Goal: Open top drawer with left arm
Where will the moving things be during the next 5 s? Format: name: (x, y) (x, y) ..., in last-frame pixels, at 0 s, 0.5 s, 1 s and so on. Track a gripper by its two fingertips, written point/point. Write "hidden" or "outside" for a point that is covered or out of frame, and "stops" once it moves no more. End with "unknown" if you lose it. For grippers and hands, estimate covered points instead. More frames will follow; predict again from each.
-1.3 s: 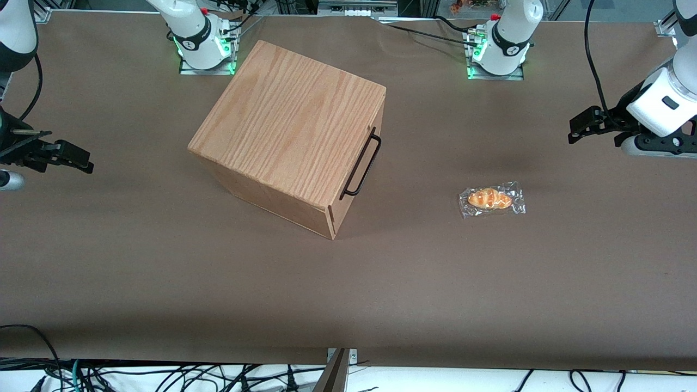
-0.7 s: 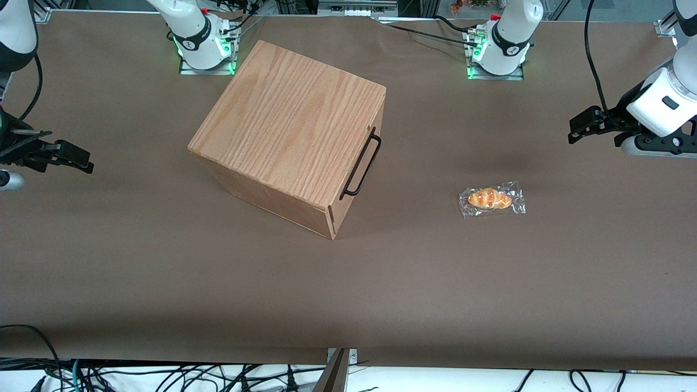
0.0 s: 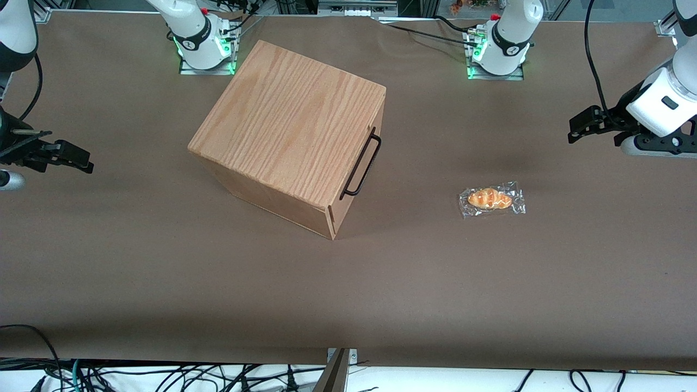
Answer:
wooden top drawer with black handle: (304, 143) (304, 143) (304, 143) (304, 143) (304, 143) (304, 143) (304, 143) (304, 143) (304, 143) (306, 144) (320, 149)
right gripper: (570, 139)/(571, 124) (570, 139)/(571, 124) (564, 134)/(565, 119) (504, 128)/(504, 113) (424, 146)/(426, 132) (388, 155)/(391, 141) (368, 157)/(373, 144) (357, 159)/(362, 148) (360, 161)/(364, 153) (364, 164)/(367, 158) (379, 171)/(382, 164)

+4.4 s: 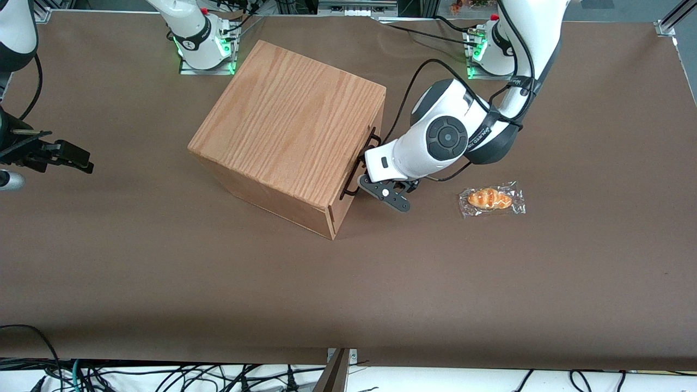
wooden top drawer with black handle: (304, 143) (318, 148) (332, 153) (345, 158) (357, 163) (369, 168) stops
right gripper: (362, 163)/(365, 157) (376, 170)/(380, 163) (391, 176)/(394, 169) (405, 181)/(408, 175) (417, 185)/(420, 178) (429, 189)/(432, 182) (434, 191)/(438, 184) (434, 191)/(438, 181) (434, 187)/(439, 175) (438, 166)/(444, 152) (504, 167)/(506, 152)

